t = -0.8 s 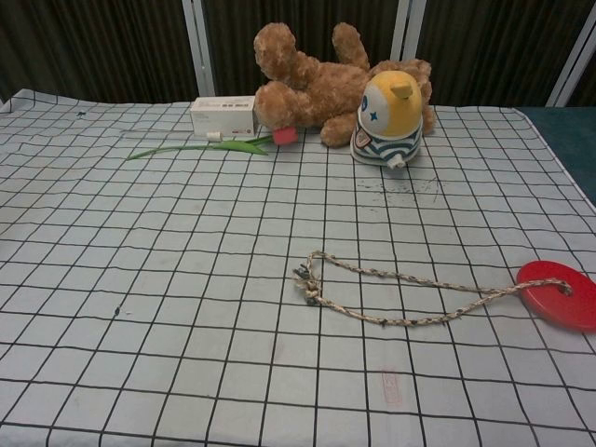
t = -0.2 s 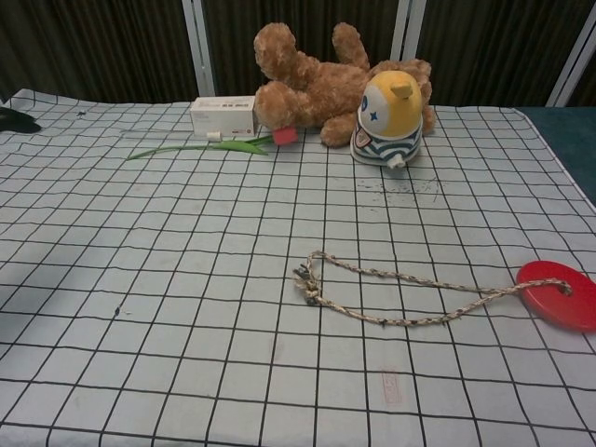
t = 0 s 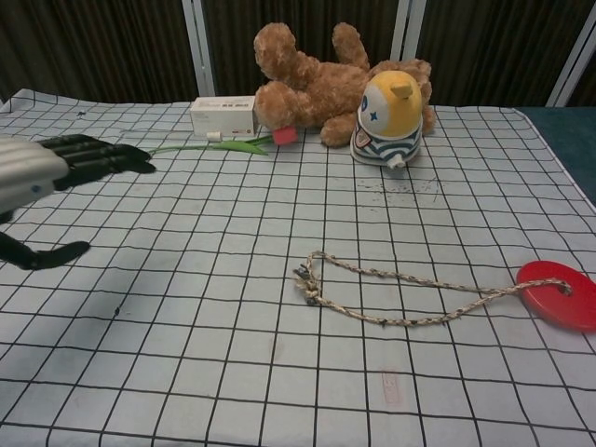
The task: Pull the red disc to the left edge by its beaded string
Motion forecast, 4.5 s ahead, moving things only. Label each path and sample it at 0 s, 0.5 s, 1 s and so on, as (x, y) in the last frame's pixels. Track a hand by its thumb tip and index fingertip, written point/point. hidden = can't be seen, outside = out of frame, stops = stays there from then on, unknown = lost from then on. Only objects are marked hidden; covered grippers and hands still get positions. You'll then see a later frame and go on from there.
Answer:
red disc: (561, 295) (561, 295) (561, 295) (560, 295) (555, 296) (539, 296) (471, 294) (278, 269) (96, 246) (48, 241)
beaded string: (410, 291) (410, 291) (410, 291) (410, 291) (405, 292) (389, 292) (324, 271) (159, 223) (30, 218) (17, 205)
five-fingered robot hand: (89, 245)/(155, 170) (223, 296)/(296, 237) (266, 304)/(333, 256) (295, 305)/(345, 275) (290, 297)/(310, 288) (262, 290)/(271, 286) (197, 243)/(205, 241) outside outside outside

